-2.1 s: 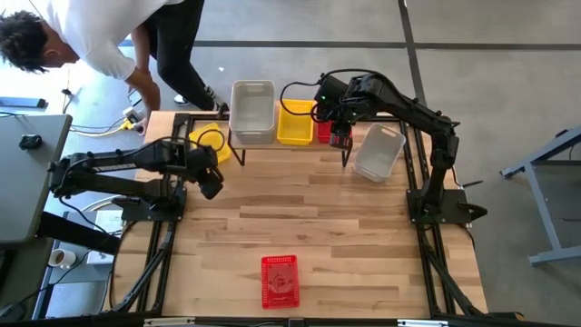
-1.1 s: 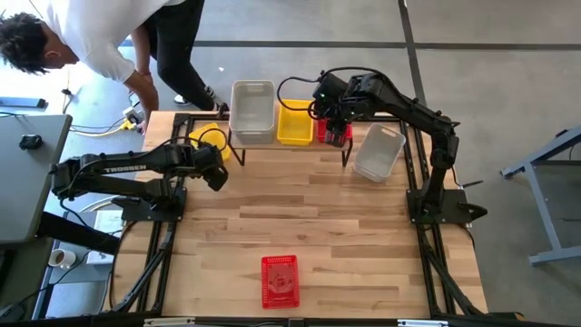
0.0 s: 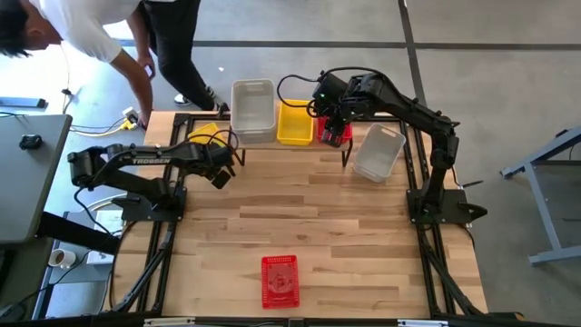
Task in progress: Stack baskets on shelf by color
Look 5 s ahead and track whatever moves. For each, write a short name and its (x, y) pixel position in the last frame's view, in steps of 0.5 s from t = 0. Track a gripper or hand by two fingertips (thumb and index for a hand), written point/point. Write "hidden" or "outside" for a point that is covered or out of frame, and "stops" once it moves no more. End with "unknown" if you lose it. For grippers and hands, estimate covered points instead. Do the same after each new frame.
yellow plastic basket: (209, 145) (207, 146) (204, 148) (199, 149) (203, 144) (213, 153) (227, 166) (239, 175) (246, 175) stops
hand on the left: (153, 68)/(148, 77) (136, 42)/(131, 51) (125, 22)/(123, 32) (99, 37)/(91, 46) (75, 43)/(67, 52) (65, 35)/(60, 47) (76, 31)/(74, 43) (101, 41)/(100, 51) (111, 66)/(110, 76) (110, 86)/(109, 95) (113, 92)/(111, 101)
hand on the right: (141, 120)/(145, 130) (139, 112)/(146, 119) (132, 98)/(139, 103) (131, 101)/(139, 106) (124, 103)/(133, 109) (123, 87)/(133, 94) (126, 68)/(138, 77) (130, 64)/(142, 75) (133, 74)/(145, 83) (143, 88)/(150, 96) (145, 96)/(150, 103)
robot's left gripper: (205, 164)/(210, 169) (206, 164)/(210, 168) (209, 168)/(209, 168) (203, 170)/(203, 170) (203, 167)/(203, 168) (208, 171)/(208, 171) (212, 191)/(212, 192) (225, 194)/(225, 194) (231, 196)/(231, 196) stops
robot's right gripper: (329, 127)/(331, 119) (329, 127)/(331, 119) (328, 127)/(331, 119) (328, 127)/(331, 119) (322, 133)/(326, 126) (305, 145)/(310, 138) (288, 153)/(294, 148) (282, 159)/(288, 156) (272, 167)/(279, 164) (262, 171)/(269, 169) (263, 174)/(267, 172)

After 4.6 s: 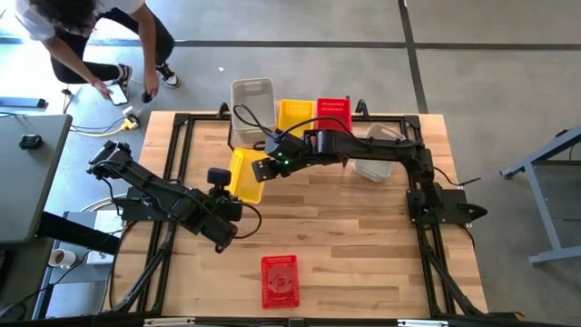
yellow plastic basket: (248, 175) (248, 173) (256, 178) (266, 180) (277, 150) (297, 109) (301, 103) (297, 112) (297, 115) (297, 116) (296, 121)
hand on the left: (110, 90)/(109, 99) (114, 93)/(112, 102) (118, 93)/(118, 103) (118, 92)/(119, 102) (117, 92)/(117, 102) (118, 92)/(116, 102) (121, 91)/(117, 101) (122, 90)/(119, 101) (119, 92)/(117, 102) (114, 94)/(113, 104) (115, 94)/(113, 104)
robot's left gripper: (232, 196)/(232, 196) (232, 195)/(232, 196) (232, 200)/(231, 208) (227, 197)/(225, 209) (222, 177)/(223, 190) (219, 160)/(221, 173) (218, 155)/(221, 167) stops
robot's right gripper: (261, 172)/(268, 170) (264, 172)/(266, 172) (268, 168)/(268, 168) (279, 170)/(280, 170) (289, 146)/(289, 146) (311, 98)/(311, 98) (314, 105)/(314, 105) (312, 111)/(312, 111) (312, 112)/(312, 112) (311, 114)/(312, 114) (308, 106)/(313, 107)

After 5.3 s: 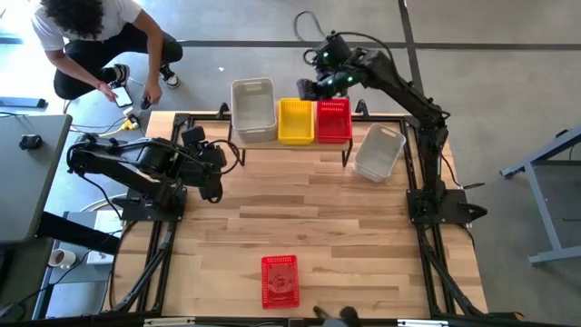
hand on the left: (116, 94)/(114, 104) (117, 94)/(115, 104) (121, 93)/(115, 103) (120, 93)/(115, 103) (119, 94)/(115, 103) (118, 95)/(115, 104) (117, 97)/(113, 105) (116, 98)/(112, 106) (116, 98)/(112, 107) (118, 95)/(115, 107) (126, 97)/(126, 110)
robot's left gripper: (219, 152)/(222, 164) (220, 142)/(225, 153) (219, 139)/(224, 150) (219, 139)/(224, 150) (219, 141)/(224, 152) (215, 153)/(220, 164) (215, 154)/(219, 165) (215, 158)/(219, 168) (214, 165)/(219, 175) (214, 166)/(219, 176) (211, 171)/(216, 181)
robot's right gripper: (302, 100)/(307, 99) (283, 112)/(287, 110) (279, 122)/(283, 119) (276, 124)/(280, 121) (279, 126)/(283, 123) (281, 161)/(284, 156) (284, 224)/(285, 217) (293, 267)/(292, 259) (288, 291)/(287, 283) (276, 306)/(275, 298) (274, 310)/(272, 302)

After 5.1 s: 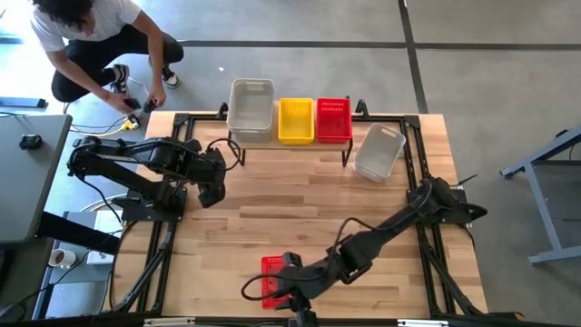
red plastic basket: (281, 282) (281, 282) (281, 282) (281, 282) (285, 281) (290, 275) (290, 243) (296, 193) (318, 146) (332, 118) (339, 109)
hand on the left: (130, 98)/(130, 112) (133, 100)/(132, 110) (134, 101)/(132, 110) (131, 101)/(129, 110) (130, 100)/(128, 109) (132, 98)/(130, 107) (132, 98)/(130, 107) (132, 98)/(129, 108) (123, 97)/(120, 109) (117, 98)/(115, 110) (116, 99)/(115, 111)
robot's left gripper: (211, 171)/(216, 181) (212, 171)/(216, 181) (212, 171)/(216, 181) (212, 171)/(216, 181) (212, 171)/(216, 181) (212, 171)/(216, 181) (219, 171)/(225, 181) (225, 171)/(229, 181) (225, 168)/(230, 178) (224, 159)/(230, 168) (223, 151)/(230, 160)
robot's right gripper: (275, 308)/(274, 299) (287, 321)/(285, 313) (288, 315)/(285, 307) (289, 314)/(287, 307) (292, 310)/(291, 303) (298, 299)/(298, 299) (293, 266)/(293, 266) (294, 220)/(294, 220) (315, 176)/(315, 176) (333, 140)/(333, 140) (342, 134)/(342, 134)

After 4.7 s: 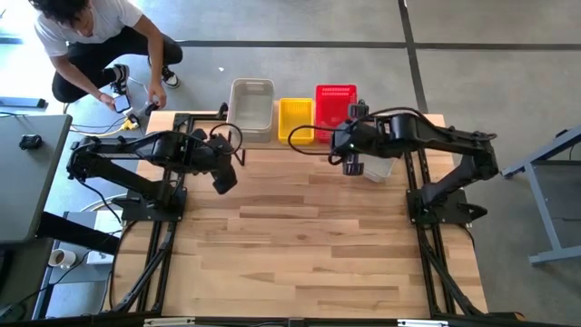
hand on the left: (115, 99)/(114, 111) (116, 99)/(116, 111) (117, 98)/(117, 110) (117, 98)/(118, 110) (119, 99)/(119, 110) (119, 99)/(120, 110) (120, 99)/(121, 110) (123, 98)/(123, 109) stops
robot's left gripper: (224, 156)/(230, 165) (223, 150)/(230, 158) (223, 149)/(230, 157) (223, 149)/(230, 157) (223, 149)/(230, 157) (224, 149)/(232, 157) (227, 145)/(234, 154) stops
robot's right gripper: (339, 137)/(339, 137) (341, 130)/(341, 130) (337, 131)/(337, 131) (339, 131)/(339, 131) (337, 130)/(338, 129) (342, 132)/(342, 124) (351, 136)/(355, 129) (376, 125)/(382, 120) (382, 135)/(388, 132) (387, 151)/(394, 151) (389, 163)/(395, 164)

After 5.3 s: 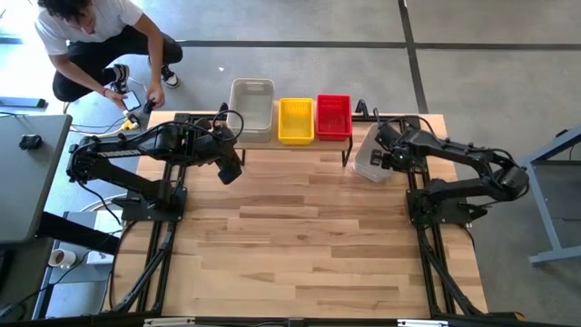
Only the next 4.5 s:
grey plastic basket: (379, 153) (383, 137) (387, 122) (385, 112) (356, 121) (320, 143) (286, 176) (271, 199) (271, 206) (274, 207)
hand on the right: (147, 98)/(156, 108) (145, 97)/(153, 107) (143, 96)/(150, 107) (141, 94)/(148, 106) (141, 94)/(148, 107) (142, 95)/(149, 108) (142, 97)/(150, 109) (143, 97)/(150, 110) (139, 96)/(146, 107) (135, 95)/(142, 105)
robot's left gripper: (229, 144)/(235, 154) (229, 144)/(235, 154) (229, 144)/(235, 154) (229, 144)/(235, 154) (230, 146)/(235, 156) (233, 156)/(237, 167) (234, 180)/(237, 191) (234, 202)/(237, 213) (238, 214)/(240, 225) (243, 222)/(245, 234)
robot's right gripper: (387, 167)/(393, 169) (391, 165)/(392, 165) (401, 145)/(401, 145) (409, 118)/(409, 118) (389, 115)/(389, 115) (337, 148)/(337, 148) (304, 183)/(304, 183) (291, 201)/(291, 201) (292, 211)/(292, 211) (294, 212)/(294, 212)

